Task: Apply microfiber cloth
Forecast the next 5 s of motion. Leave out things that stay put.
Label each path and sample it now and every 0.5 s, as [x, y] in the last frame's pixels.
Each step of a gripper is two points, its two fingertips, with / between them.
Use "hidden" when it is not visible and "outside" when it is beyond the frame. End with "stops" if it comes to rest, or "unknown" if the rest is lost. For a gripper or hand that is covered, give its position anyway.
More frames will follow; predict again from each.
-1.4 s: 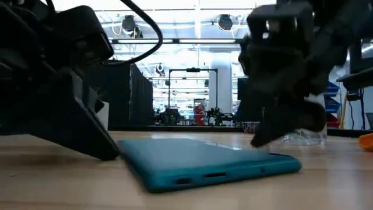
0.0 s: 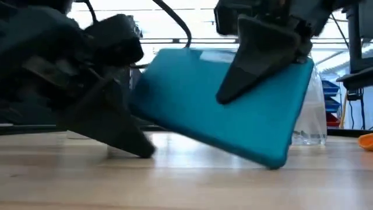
teal tablet: [220, 105] [204, 91] [194, 114] [194, 133] [194, 138] stops
glass cleaner spray bottle: [297, 86] [297, 86] [297, 86] [297, 86] [297, 86] [302, 86] [309, 85] [317, 85] [325, 85] [333, 86] [337, 87]
left gripper: [147, 156]/[153, 151] [112, 74]/[117, 70] [115, 58]/[120, 54] [116, 60]/[121, 56] [120, 60]/[125, 56] [133, 44]/[137, 40] [147, 24]/[151, 20] [156, 13]/[159, 10] [155, 16]/[158, 12] [154, 19]/[157, 14] [149, 23]/[152, 19]
right gripper: [221, 100]/[227, 93] [225, 105]/[228, 99] [211, 125]/[211, 115] [213, 135]/[209, 123] [257, 112]/[241, 109] outside outside outside outside outside [334, 12]/[337, 15]

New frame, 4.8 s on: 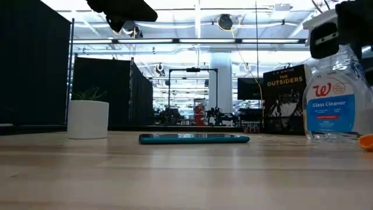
left gripper: [153, 20]/[157, 16] [142, 27]/[146, 23] [131, 34]/[135, 31] [118, 39]/[122, 37] [105, 45]/[109, 42] [92, 50]/[96, 48] stops
right gripper: [337, 7]/[340, 10] [330, 19]/[332, 22] [323, 30]/[325, 33] [316, 35]/[318, 38] [309, 40]/[311, 42] [302, 45]/[304, 47] stops

